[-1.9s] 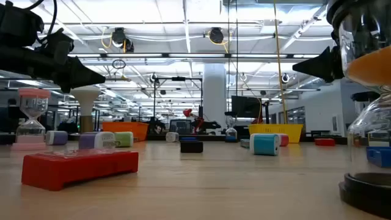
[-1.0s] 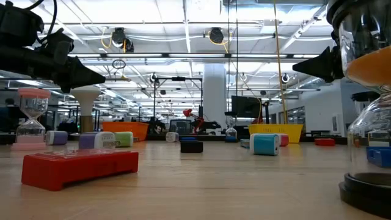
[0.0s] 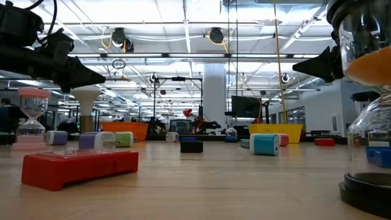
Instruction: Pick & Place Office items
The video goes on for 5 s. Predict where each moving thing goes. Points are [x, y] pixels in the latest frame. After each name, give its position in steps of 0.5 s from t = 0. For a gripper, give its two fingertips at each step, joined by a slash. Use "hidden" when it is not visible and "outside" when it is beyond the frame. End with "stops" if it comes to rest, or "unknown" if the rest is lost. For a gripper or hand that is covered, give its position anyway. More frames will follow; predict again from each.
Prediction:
robot's left gripper: [106, 81]/[106, 80] [106, 81]/[106, 80] [106, 81]/[106, 80] [106, 72]/[107, 72] [105, 50]/[106, 49] [116, 58]/[116, 57] [135, 72]/[136, 72] [157, 71]/[157, 70] [168, 88]/[168, 88] [168, 87]/[169, 87] [186, 87]/[187, 86]

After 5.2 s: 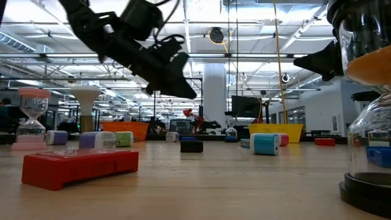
blue stapler: [189, 141] [189, 141] [189, 141] [188, 141] [185, 141] [160, 118] [135, 95] hidden hidden hidden hidden
orange basket: [125, 131] [125, 131] [125, 131] [125, 131] [125, 131] [125, 131] [125, 131] [116, 131] stops
robot's left gripper: [196, 98]/[197, 97] [190, 103]/[200, 99] [184, 124]/[203, 124] [174, 139]/[193, 142] [178, 142]/[186, 145] [161, 114]/[167, 116] [133, 93]/[138, 95] [126, 107]/[129, 107] [124, 111]/[125, 112] [126, 114]/[126, 114] [147, 105]/[147, 105]

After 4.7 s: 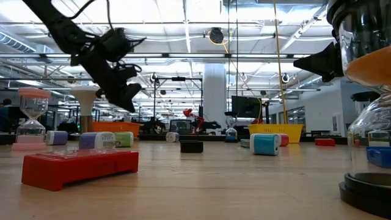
pink USB charger: [280, 140] [280, 140] [280, 140] [280, 140] [280, 140] [280, 140] [280, 140] [281, 140] [278, 134] [222, 115] [202, 121]
robot's left gripper: [136, 111]/[136, 111] [149, 101]/[150, 101] [152, 99]/[153, 99] [152, 99]/[153, 99] [154, 92]/[155, 92] [154, 94]/[155, 94] stops
robot's right gripper: [296, 73]/[296, 73] [296, 73]/[296, 73] [296, 73]/[296, 73] [295, 46]/[295, 46] [274, 76]/[274, 76] [272, 105]/[273, 104] [283, 126]/[277, 121] [287, 137]/[279, 132] [284, 134]/[280, 131] [223, 105]/[224, 105] [203, 126]/[205, 126]

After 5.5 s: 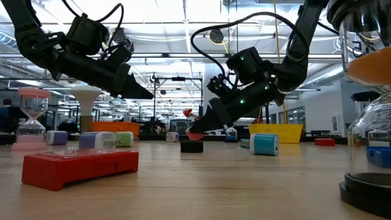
pink USB charger: [194, 134] [196, 137] [199, 138] [200, 138] [200, 138] [200, 138] [200, 138] [207, 133] hidden hidden hidden
robot's left gripper: [153, 97]/[154, 96] [153, 97]/[154, 97] [152, 98]/[153, 98] [152, 81]/[152, 81] [149, 82]/[149, 82] [149, 83]/[149, 83] stops
robot's right gripper: [201, 130]/[203, 130] [202, 134]/[205, 134] [210, 131]/[214, 130] [222, 94]/[226, 96] [213, 109]/[215, 110] [205, 109]/[216, 112] [205, 134]/[217, 136] [208, 136]/[214, 137] [237, 88]/[242, 90] [306, 34]/[310, 39] outside

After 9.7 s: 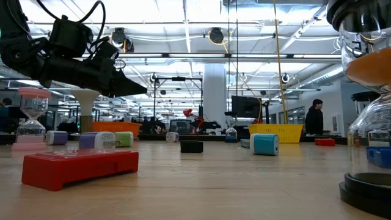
robot's right gripper: outside outside outside [311, 50]/[311, 50] [265, 83]/[265, 83] [245, 90]/[247, 90] [230, 78]/[234, 79] [242, 87]/[243, 87] [231, 92]/[237, 93] [231, 102]/[242, 103] [228, 116]/[239, 116]

